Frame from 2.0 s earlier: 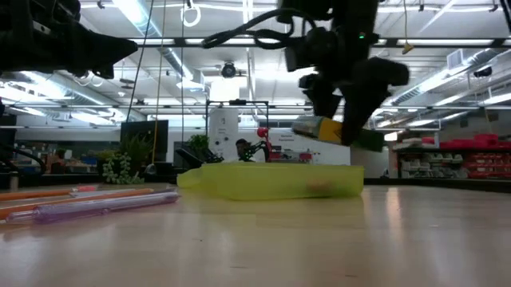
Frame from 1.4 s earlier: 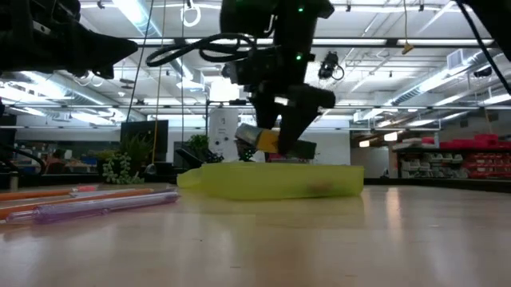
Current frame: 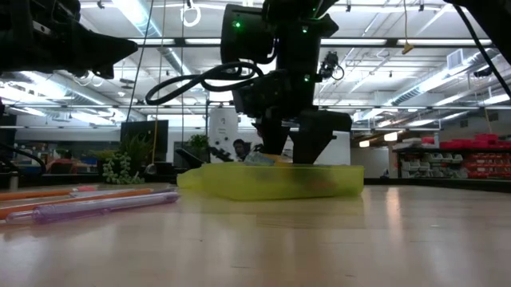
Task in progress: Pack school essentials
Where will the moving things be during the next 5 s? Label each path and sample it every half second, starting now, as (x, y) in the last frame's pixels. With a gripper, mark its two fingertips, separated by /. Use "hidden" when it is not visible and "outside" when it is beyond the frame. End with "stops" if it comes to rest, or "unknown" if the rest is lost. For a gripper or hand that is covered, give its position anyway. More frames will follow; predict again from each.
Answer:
robot's left gripper: (138, 49)/(136, 47) (138, 48)/(136, 47) (138, 48)/(136, 47) (138, 49)/(136, 47) (138, 48)/(136, 47) (138, 48)/(137, 47) (138, 48)/(136, 47) (138, 49)/(136, 46) (138, 49)/(137, 48) (139, 68)/(139, 68) (119, 122)/(118, 121)
robot's right gripper: (297, 180)/(273, 168) (297, 180)/(273, 169) (305, 176)/(277, 161) (321, 156)/(297, 142) (330, 124)/(316, 114) (334, 86)/(332, 86) (349, 64)/(347, 75) (370, 58)/(363, 73) (380, 78)/(373, 90) (380, 88)/(375, 95) (380, 103)/(377, 109)

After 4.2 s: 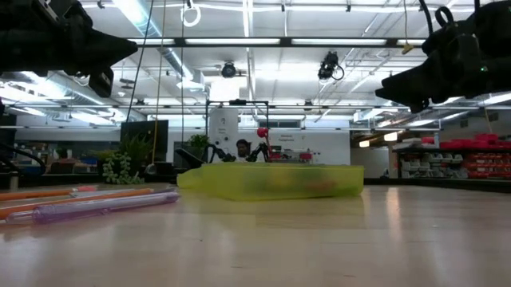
orange pencil with pink cap eraser: (22, 195) (22, 195) (22, 195) (22, 195) (22, 195) (22, 195) (22, 195) (24, 195) (27, 191) (30, 188) (32, 186)
robot's left gripper: (138, 50)/(138, 48) (138, 92)/(138, 91) (107, 130)/(107, 129) (70, 158)/(71, 157) (60, 160)/(66, 158) (49, 185)/(57, 183) (44, 197)/(50, 197) (42, 199)/(44, 199) (44, 198)/(45, 198) (45, 197)/(46, 197) (57, 186)/(58, 186)
robot's right gripper: (381, 84)/(374, 93) (378, 92)/(375, 98) (380, 103)/(377, 110) stops

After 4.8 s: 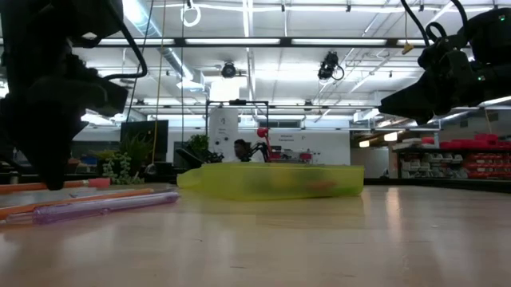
orange pencil with pink cap eraser: (32, 187) (33, 186) (33, 186) (44, 170) (56, 151) (79, 138) (112, 135) (116, 141) (122, 143) (145, 139) (157, 135)
robot's left gripper: (56, 187)/(57, 187) (57, 186)/(58, 186) (57, 186)/(59, 186) (67, 168)/(68, 168) (93, 140)/(94, 140) (136, 123)/(138, 123) (163, 119)/(164, 118) (166, 123)/(167, 123) (167, 128)/(168, 127) (190, 122)/(191, 121) (200, 118)/(202, 117)

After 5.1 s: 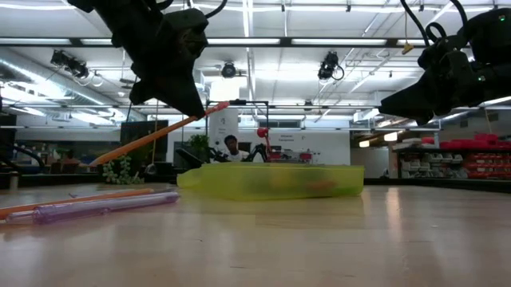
orange pencil with pink cap eraser: (159, 134) (184, 129) (209, 124) (224, 120) (238, 113) (258, 112) (274, 125) (282, 138) (287, 156) (288, 179) (289, 188)
robot's left gripper: (200, 118)/(202, 116) (220, 103)/(221, 102) (245, 108)/(247, 107) (253, 102)/(255, 101) (263, 97)/(264, 96) (281, 82)/(283, 80) (297, 104)/(298, 103) (301, 118)/(303, 117) (305, 124)/(311, 119) (299, 126)/(305, 122) (279, 123)/(283, 121)

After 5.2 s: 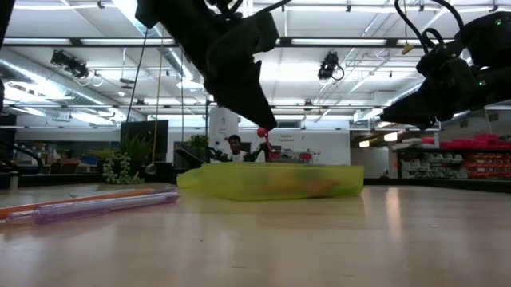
robot's left gripper: (272, 127)/(274, 126) (244, 136)/(244, 137) (211, 131)/(210, 132) (163, 148)/(161, 147) (131, 150)/(128, 149) (108, 151)/(106, 148) (75, 149)/(76, 146) (72, 177)/(76, 174) (84, 188)/(94, 186) (94, 202)/(108, 200) (93, 210)/(100, 210)

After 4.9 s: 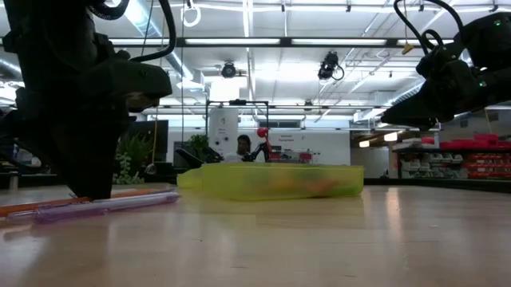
orange pencil with silver ferrule: (57, 203) (57, 199) (56, 195) (62, 175) (84, 152) (99, 147) (104, 147) (108, 147) (114, 147) (132, 147) (162, 147)
robot's left gripper: (93, 210)/(101, 209) (90, 212)/(95, 211) (91, 209)/(94, 210) (93, 173)/(95, 174) (124, 149)/(126, 149) (141, 148)/(142, 148) (145, 146)/(147, 147) (149, 146)/(150, 147) (150, 146)/(152, 147) (165, 146)/(166, 147) (187, 146)/(188, 147)

